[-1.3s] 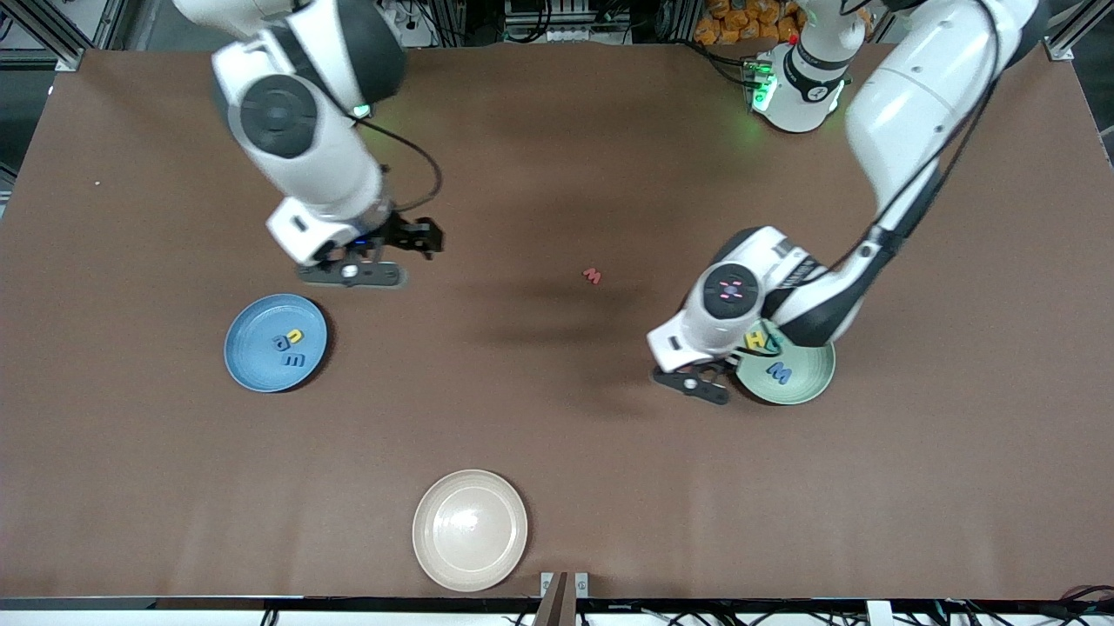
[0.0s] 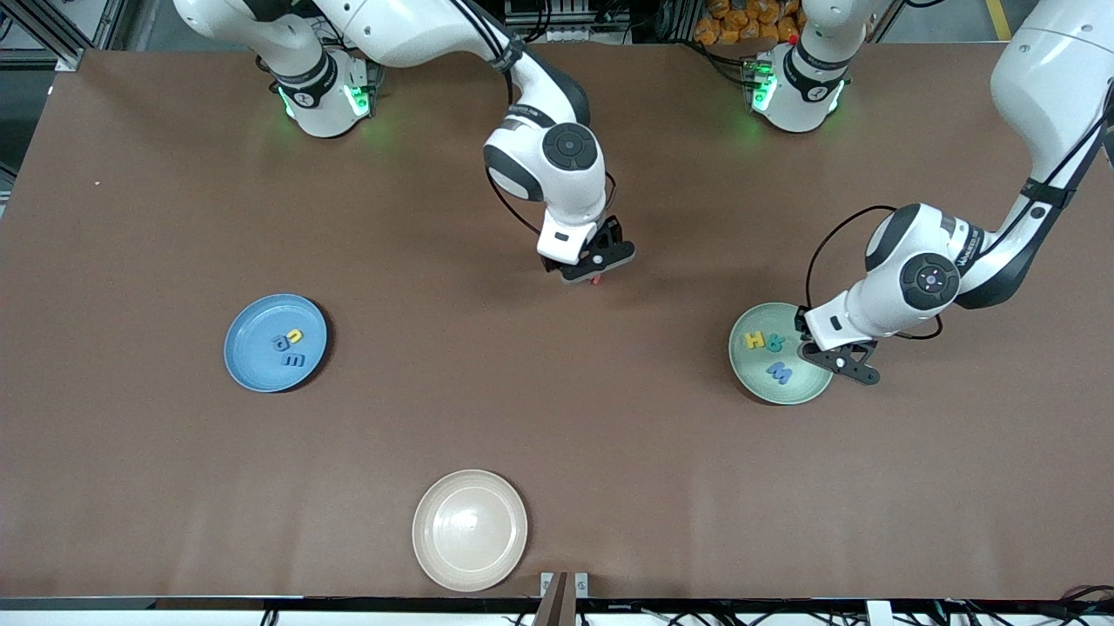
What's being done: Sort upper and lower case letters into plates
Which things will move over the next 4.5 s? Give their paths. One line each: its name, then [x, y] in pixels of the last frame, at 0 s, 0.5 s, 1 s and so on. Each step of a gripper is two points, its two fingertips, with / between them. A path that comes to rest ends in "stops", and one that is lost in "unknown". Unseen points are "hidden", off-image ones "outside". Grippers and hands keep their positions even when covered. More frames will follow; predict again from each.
small red lowercase letter: [592, 275] hidden [592, 275] [592, 275] [592, 275] hidden hidden hidden hidden [256, 327]
robot's left gripper: [805, 337]/[823, 344] [793, 339]/[835, 353] [820, 361]/[870, 374] [848, 379]/[905, 392] [869, 381]/[930, 391] [863, 369]/[926, 376] [860, 324]/[927, 330] [856, 293]/[926, 300] [909, 258]/[982, 260] [929, 245]/[1003, 244]
robot's right gripper: [562, 270]/[602, 254] [575, 277]/[604, 255] [580, 284]/[604, 263] [582, 285]/[600, 269] [578, 293]/[588, 286] [481, 296]/[494, 288] [324, 302]/[338, 295] [275, 315]/[288, 308] [256, 327]/[271, 315] [222, 339]/[262, 307]

